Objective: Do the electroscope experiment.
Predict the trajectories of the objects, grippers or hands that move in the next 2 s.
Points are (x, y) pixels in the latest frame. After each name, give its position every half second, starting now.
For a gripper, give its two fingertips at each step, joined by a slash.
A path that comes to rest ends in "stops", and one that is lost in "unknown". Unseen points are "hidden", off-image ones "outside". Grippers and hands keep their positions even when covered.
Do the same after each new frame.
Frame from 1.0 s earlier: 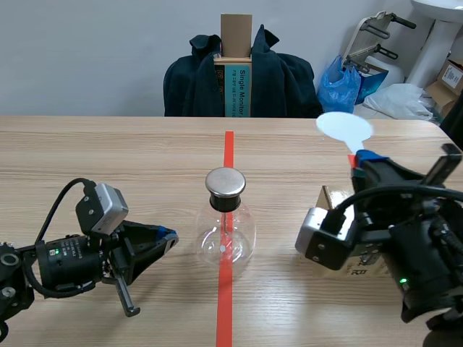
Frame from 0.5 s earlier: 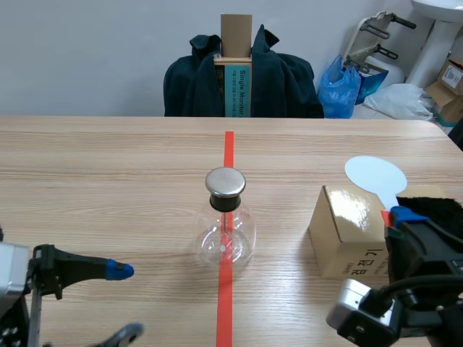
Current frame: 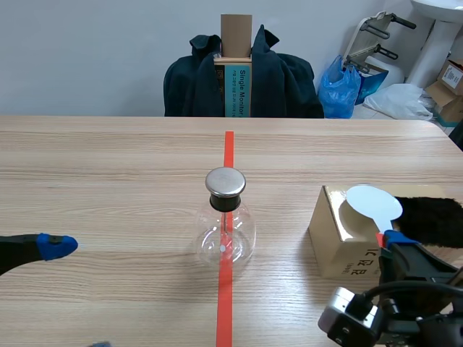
round metal paddle with red-taped handle: (377, 212) (375, 222) (374, 228) stops
robot's left gripper: (67, 246)/(98, 335) (55, 237)/(93, 321) (41, 220)/(81, 298) stops
robot's right gripper: (385, 240)/(385, 239) (386, 261)/(389, 257) (388, 328)/(458, 285) outside (392, 145)/outside

